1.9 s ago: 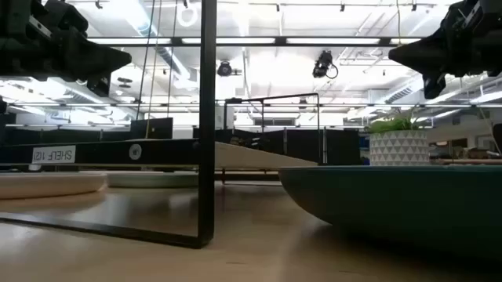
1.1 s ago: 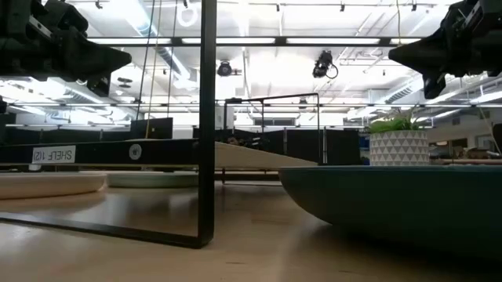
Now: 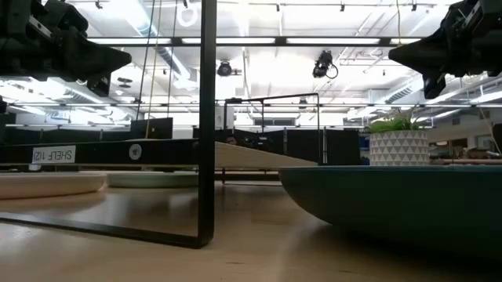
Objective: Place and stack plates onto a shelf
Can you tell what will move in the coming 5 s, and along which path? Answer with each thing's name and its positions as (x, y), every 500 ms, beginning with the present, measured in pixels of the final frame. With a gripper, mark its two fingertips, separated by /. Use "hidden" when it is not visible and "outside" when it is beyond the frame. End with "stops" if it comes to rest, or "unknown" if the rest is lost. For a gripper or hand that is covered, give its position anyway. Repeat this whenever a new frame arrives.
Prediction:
blue plate: hidden hidden hidden hidden hidden hidden hidden (386, 168) (379, 130) (295, 111) (269, 133)
robot's left gripper: (131, 58)/(130, 57) (131, 58)/(130, 57) (131, 52)/(130, 50) (130, 33)/(130, 31) stops
robot's right gripper: (390, 54)/(389, 54) (390, 54)/(389, 54) (394, 22)/(393, 23) (376, 56)/(376, 56) (378, 93)/(379, 96) (362, 150)/(364, 147) (368, 183)/(368, 177) (378, 176)/(378, 176) (381, 118)/(381, 118) (314, 82)/(313, 83) (287, 148)/(286, 147)

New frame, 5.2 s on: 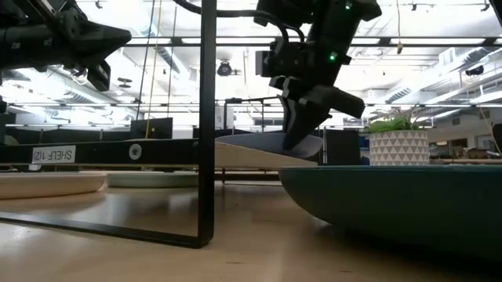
pink plate: hidden hidden hidden hidden hidden hidden hidden (420, 130) (330, 78) (255, 67) (239, 73)
robot's left gripper: (131, 36)/(130, 34) (131, 36)/(130, 34) (131, 36)/(130, 34) (131, 36)/(130, 34) (128, 21)/(128, 20) (127, 14)/(126, 13) (127, 14)/(126, 13) (127, 14)/(126, 13) (127, 16)/(126, 15) (129, 23)/(128, 21) (129, 23)/(128, 21)
robot's right gripper: (286, 150)/(285, 149) (286, 141)/(281, 136) (293, 94)/(286, 93) (345, 79)/(334, 83) (468, 139)/(441, 139) outside outside (485, 101)/(484, 101) (377, 72)/(376, 72) (302, 68)/(300, 68) (302, 103)/(301, 102)

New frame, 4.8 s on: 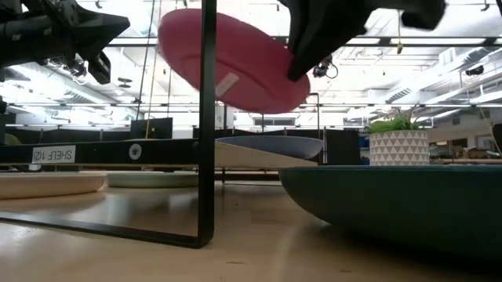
pink plate: (234, 61) (246, 91) (258, 121) (266, 139) stops
dark green plate: (422, 207) (422, 207) (422, 207) (422, 207) (422, 207) (422, 207) (422, 207) (420, 205) (414, 181) (406, 113) (310, 92)
robot's right gripper: (290, 81)/(288, 81) (302, 118)/(301, 117) (298, 112)/(293, 110) (356, 87)/(340, 93) (408, 163)/(389, 162) (455, 110)/(400, 125) outside outside outside (497, 71)/(495, 71) (349, 82)/(347, 82)

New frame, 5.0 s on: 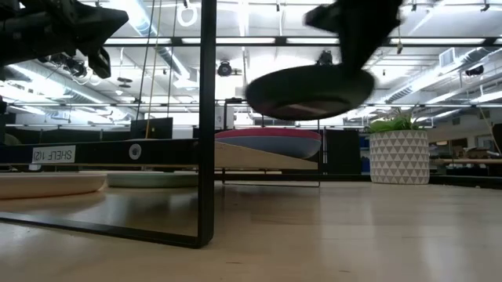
dark green plate: (310, 92) (271, 120) (269, 132) stops
robot's right gripper: (349, 82)/(347, 82) (297, 117)/(295, 117) (285, 84)/(280, 84) (464, 63)/(441, 73) outside outside outside outside outside (470, 66)/(469, 67) (359, 83)/(359, 83)

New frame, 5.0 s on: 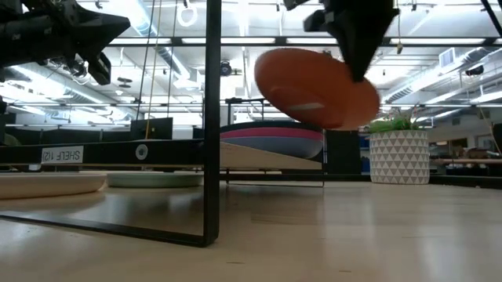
red plate: (317, 89) (278, 95) (270, 107) (269, 119) (268, 127) stops
pale green plate: (155, 179) (155, 179) (155, 179) (155, 179) (155, 179) (155, 179) (155, 179) (155, 179) (155, 179) (151, 179) (142, 168)
robot's left gripper: (130, 23)/(129, 21) (130, 23)/(129, 21) (130, 23)/(129, 21) (130, 23)/(129, 21) (130, 22)/(129, 21) (129, 14)/(128, 12) (143, 102)/(143, 102) (138, 129)/(139, 129) (144, 150)/(145, 149) (129, 174)/(126, 176) (121, 176)/(120, 177)
robot's right gripper: (359, 83)/(359, 83) (305, 92)/(305, 92) (303, 112)/(298, 111) (308, 74)/(305, 73) (343, 89)/(338, 89) (330, 122)/(327, 120) (347, 145)/(344, 142) (355, 149)/(351, 146) (360, 149)/(355, 147) (372, 152)/(366, 150) (371, 151)/(365, 149)

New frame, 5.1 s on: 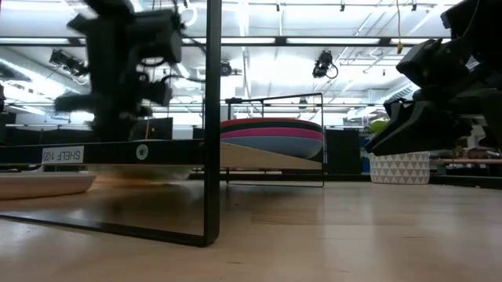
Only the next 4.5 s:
pale green plate: (140, 165) (132, 103) (144, 87) (170, 97) (198, 137) stops
robot's left gripper: (125, 164)/(125, 164) (169, 63)/(170, 62) (205, 41)/(206, 40) (222, 80)/(223, 79) (243, 77)/(255, 65) (176, 78)/(181, 72) (151, 96)/(155, 93) (112, 140)/(120, 143) (131, 156)/(137, 160) (127, 176)/(131, 180)
robot's right gripper: (371, 151)/(365, 149) (371, 152)/(365, 149) (363, 143)/(358, 139) (354, 140)/(349, 136) (355, 140)/(350, 137) (358, 143)/(352, 140) (361, 142)/(355, 139) (362, 140)/(355, 138) stops

